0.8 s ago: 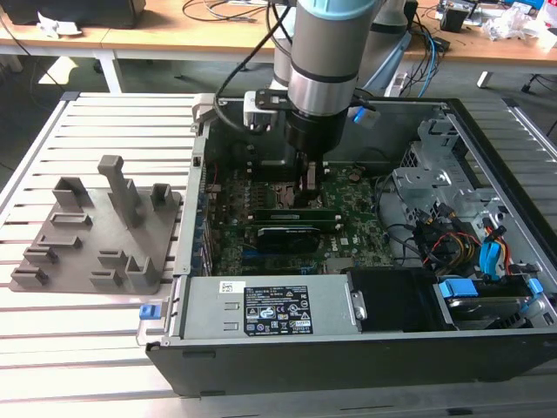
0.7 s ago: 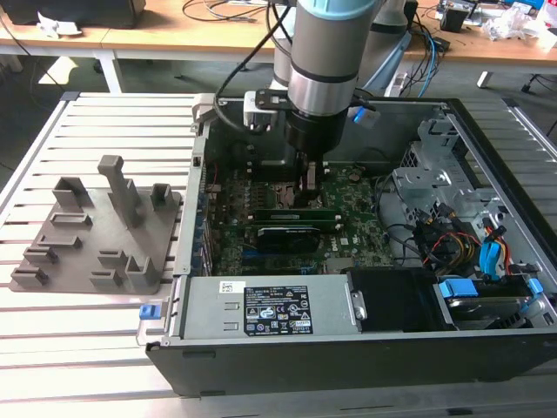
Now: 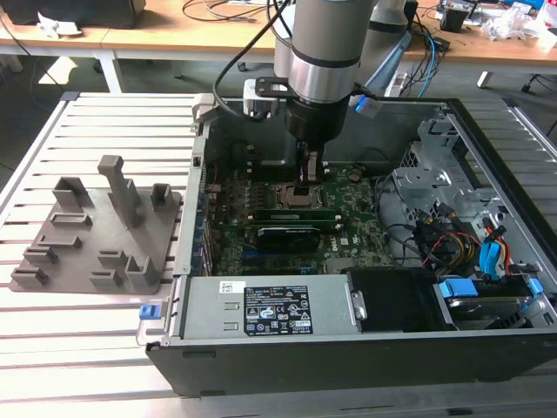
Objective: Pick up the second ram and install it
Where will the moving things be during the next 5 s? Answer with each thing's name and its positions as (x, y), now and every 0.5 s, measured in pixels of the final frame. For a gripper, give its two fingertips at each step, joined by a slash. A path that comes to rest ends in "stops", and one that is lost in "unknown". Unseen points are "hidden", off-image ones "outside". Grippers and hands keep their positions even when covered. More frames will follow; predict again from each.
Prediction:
gripper: (299, 198)/(299, 198) (299, 198)/(299, 198) (307, 198)/(307, 198) (316, 198)/(316, 198) (320, 198)/(320, 198) (320, 198)/(320, 198) (332, 205)/(332, 206) (330, 215)/(330, 216) (327, 214)/(327, 214) (303, 215)/(303, 215) (273, 217)/(273, 218)

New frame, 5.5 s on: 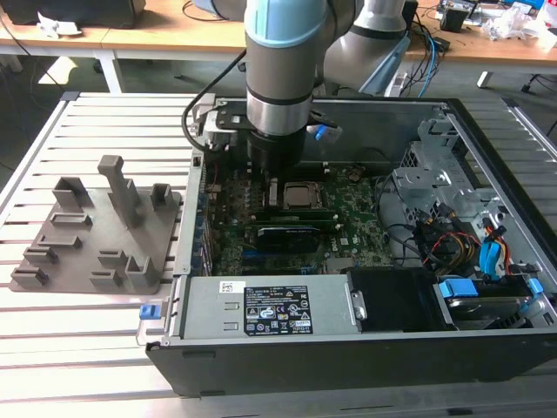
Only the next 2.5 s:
gripper: (269, 219)/(269, 220) (276, 216)/(276, 217) (294, 216)/(294, 216) (298, 198)/(298, 198) (299, 190)/(300, 190) (300, 190)/(300, 190)

